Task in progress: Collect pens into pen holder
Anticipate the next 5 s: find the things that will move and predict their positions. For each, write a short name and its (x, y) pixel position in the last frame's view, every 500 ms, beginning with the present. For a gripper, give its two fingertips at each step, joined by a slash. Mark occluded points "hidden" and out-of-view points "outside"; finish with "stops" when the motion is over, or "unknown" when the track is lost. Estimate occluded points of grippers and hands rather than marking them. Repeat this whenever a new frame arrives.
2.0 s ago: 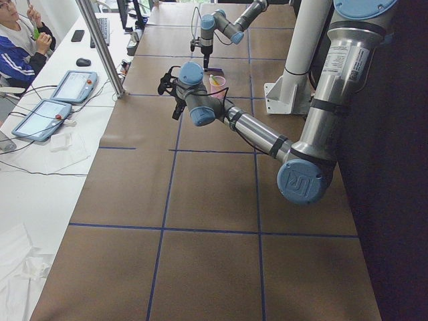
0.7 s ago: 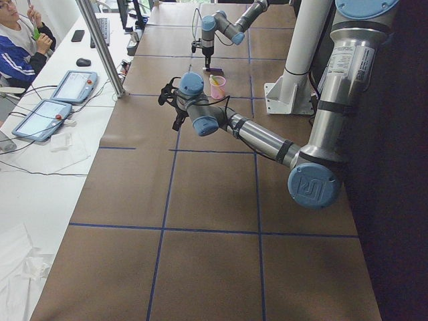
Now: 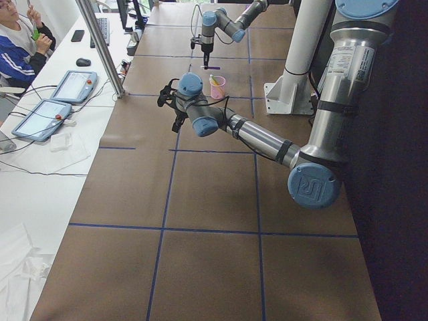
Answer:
purple pen: (211, 68) (206, 55) (204, 46) (210, 58) (212, 67) (212, 74) (213, 79) (215, 83) (217, 87) stops
robot's left gripper: (177, 130)/(185, 114) (175, 138)/(183, 122) (174, 142)/(182, 126) (172, 147)/(181, 132) (172, 151)/(181, 136) (172, 153)/(180, 138) (172, 156)/(180, 140) (172, 156)/(180, 140) (170, 157)/(179, 141) (164, 168)/(173, 152) (157, 195)/(165, 176)
robot's right gripper: (205, 69)/(205, 67) (198, 55)/(198, 54) (197, 44)/(196, 44) (203, 54)/(202, 53) (205, 65)/(204, 64) (205, 72)/(204, 71) (210, 77)/(209, 75) (213, 76)/(210, 72) (216, 68)/(209, 61) (206, 53)/(201, 46) (193, 35)/(190, 29)

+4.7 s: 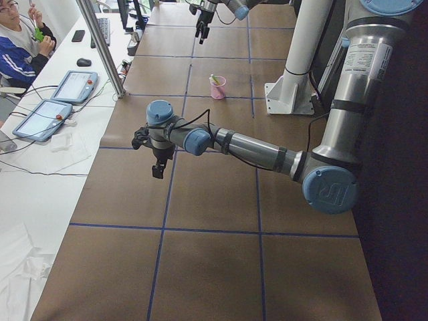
robot's left gripper: (161, 177)/(170, 160) (157, 215)/(164, 194) (168, 240)/(172, 216) (170, 242)/(174, 218) (170, 241)/(173, 217) (171, 242)/(174, 217) (171, 242)/(175, 218) (175, 241)/(178, 216) (185, 235)/(187, 211) (187, 241)/(189, 216) (188, 243)/(191, 219)
robot's right gripper: (200, 45)/(196, 38) (190, 28)/(187, 23) (192, 16)/(191, 11) (199, 13)/(199, 7) (205, 5)/(206, 1) outside outside outside stops

